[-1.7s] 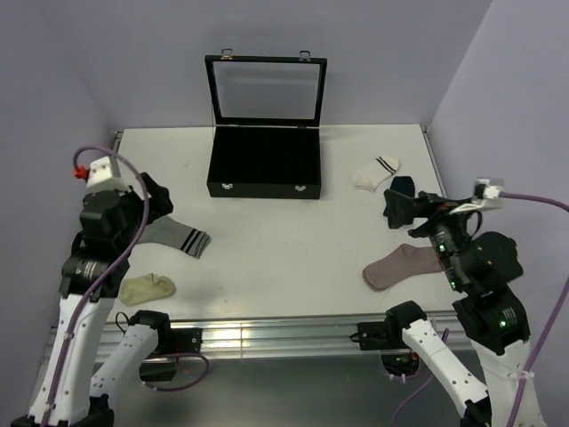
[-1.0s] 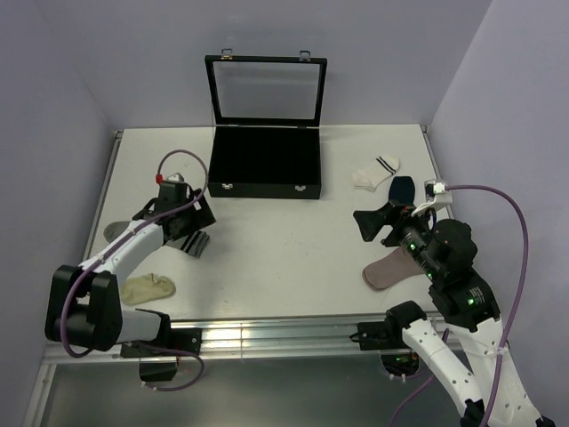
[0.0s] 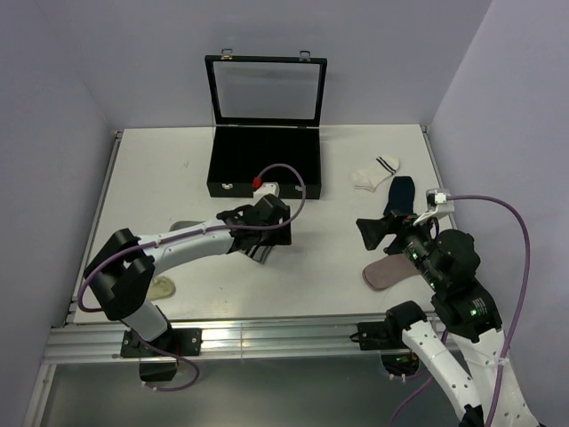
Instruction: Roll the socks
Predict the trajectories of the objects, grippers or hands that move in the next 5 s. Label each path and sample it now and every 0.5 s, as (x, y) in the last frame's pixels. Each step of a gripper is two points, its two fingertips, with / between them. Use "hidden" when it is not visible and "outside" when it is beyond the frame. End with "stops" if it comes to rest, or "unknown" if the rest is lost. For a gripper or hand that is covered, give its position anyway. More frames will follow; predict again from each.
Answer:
grey sock with black stripes: (222, 236) (222, 234) (222, 233) (232, 236) (245, 240) (257, 246) stops
robot's left gripper: (263, 236)/(287, 236) (252, 247)/(269, 254) (258, 254)/(272, 262) (268, 258)/(269, 259) (284, 264)/(285, 264) (292, 268)/(294, 268) (293, 269)/(294, 269) (293, 269)/(294, 269) (293, 269)/(294, 269) (290, 269)/(299, 268) (289, 269)/(294, 269)
robot's right gripper: (358, 218)/(384, 217) (355, 223)/(380, 222) (353, 225)/(376, 226) (353, 226)/(375, 227) (344, 231)/(366, 233) (331, 236)/(349, 246) (303, 245)/(318, 254) (295, 253)/(307, 259) (295, 253)/(299, 256) (295, 256)/(296, 256) (294, 255)/(294, 255)

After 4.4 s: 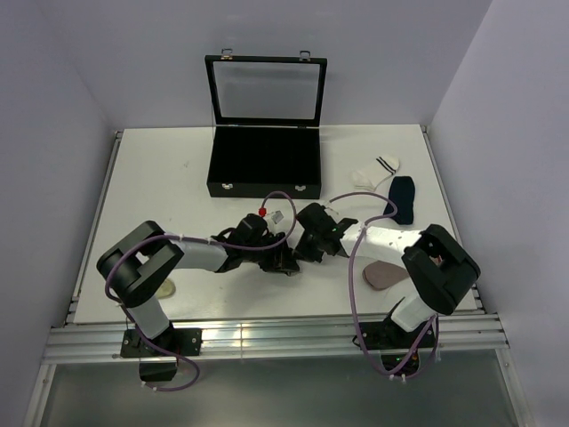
grey sock with black stripes: (255, 248) (255, 249) (254, 249) (251, 252) (247, 255) (244, 259) (242, 264) (248, 253) (256, 241) stops
robot's left gripper: (291, 269)/(298, 268) (289, 269)/(295, 269) (290, 270)/(291, 270) (288, 271)/(288, 271) (285, 272)/(286, 272) (284, 272)/(285, 271) (284, 272)/(285, 272) (283, 269)/(286, 268) (273, 261)/(286, 260) (282, 261)/(294, 265) (288, 258)/(297, 260)
robot's right gripper: (295, 256)/(296, 256) (294, 255)/(294, 255) (290, 253)/(292, 254) (297, 253)/(301, 255) (291, 259)/(297, 262) (285, 256)/(288, 258) (282, 254)/(287, 257) (290, 254)/(290, 254) (304, 249)/(304, 249) stops

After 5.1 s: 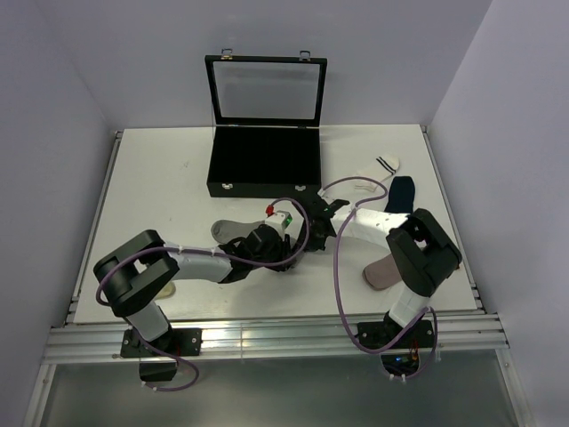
grey sock with black stripes: (259, 239) (257, 244) (252, 242) (248, 244) (245, 246) (247, 246) (254, 242) (255, 244) (255, 245) (253, 248) (252, 250)
robot's left gripper: (291, 259)/(295, 260) (291, 262)/(291, 262) (283, 263)/(283, 263) (281, 264)/(281, 264) (280, 264)/(280, 264) (279, 264)/(280, 264) (264, 259)/(278, 258) (281, 256)/(297, 262) (290, 259)/(304, 266) (293, 262)/(297, 263) (293, 265)/(295, 266)
robot's right gripper: (303, 250)/(303, 250) (301, 253)/(303, 254) (297, 254)/(305, 258) (290, 253)/(296, 256) (285, 251)/(290, 254) (287, 252)/(287, 252) (298, 245)/(298, 245) (300, 249)/(300, 249) stops

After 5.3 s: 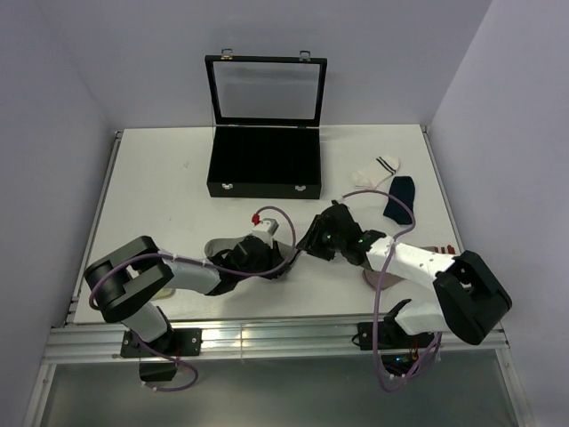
grey sock with black stripes: (252, 252) (247, 252) (245, 252) (244, 252) (247, 248) (253, 247) (254, 249) (253, 250) (250, 252) (242, 254) (238, 255)
robot's left gripper: (287, 265)/(289, 266) (279, 270)/(280, 270) (278, 271)/(279, 270) (277, 270)/(278, 269) (265, 260)/(279, 255) (279, 256)/(296, 261) (283, 262)/(297, 269) (291, 267)/(291, 267) (284, 268)/(284, 268) (273, 272)/(273, 272) (270, 274)/(270, 274)
robot's right gripper: (297, 246)/(307, 250) (291, 251)/(300, 256) (283, 255)/(290, 259) (285, 257)/(285, 257) (289, 249)/(289, 249) (294, 252)/(294, 252) (295, 254)/(295, 254) (294, 254)/(294, 254) (291, 252)/(296, 254) (282, 248)/(292, 253) (273, 259)/(281, 262)

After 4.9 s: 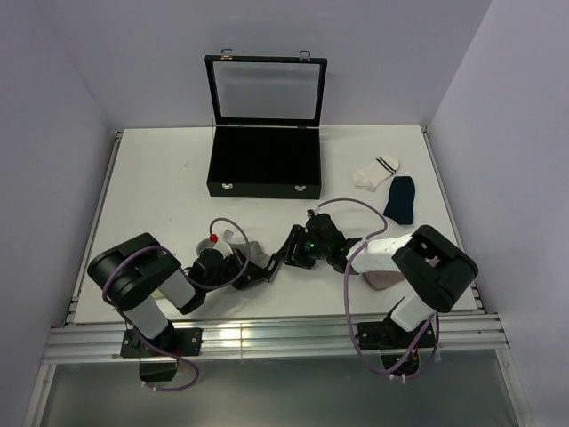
grey sock with black stripes: (238, 255) (238, 255) (243, 251) (250, 247) (255, 246) (256, 245) (256, 245) (257, 245) (257, 246) (254, 246) (251, 246)
robot's left gripper: (270, 274)/(270, 274) (269, 274)/(269, 274) (263, 264)/(277, 256) (260, 252)/(274, 247) (259, 246)/(277, 243) (259, 242)/(278, 241) (277, 257)/(295, 263) (285, 259)/(301, 266) (290, 261)/(290, 261) (281, 261)/(281, 261) (274, 260)/(274, 260)
robot's right gripper: (274, 257)/(284, 261) (273, 262)/(273, 262) (279, 256)/(279, 256) (291, 253)/(291, 253) (295, 252)/(295, 252) (295, 250)/(295, 250) (295, 251)/(295, 251) (294, 251)/(294, 251) (293, 251)/(293, 251) (284, 240)/(296, 243) (284, 251)/(295, 255)

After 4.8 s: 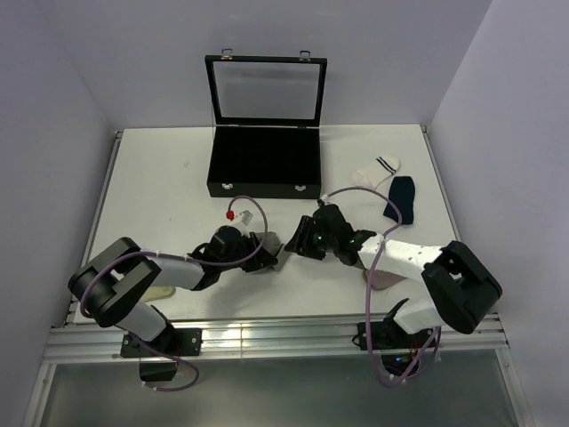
robot's left gripper: (276, 260)/(276, 260) (271, 259)/(271, 259) (271, 258)/(272, 257) (253, 250)/(268, 246) (270, 251)/(286, 256) (278, 257)/(289, 262) (285, 258)/(285, 258) (276, 252)/(276, 252) (271, 255)/(271, 254) (268, 255)/(269, 254) (256, 252)/(267, 248)
robot's right gripper: (286, 247)/(297, 251) (280, 250)/(290, 255) (278, 251)/(282, 253) (283, 249)/(283, 249) (287, 251)/(287, 251) (289, 252)/(289, 252) (287, 250)/(292, 253) (286, 240)/(299, 247) (279, 244)/(291, 249) (273, 244)/(277, 246) (279, 244)/(279, 244)

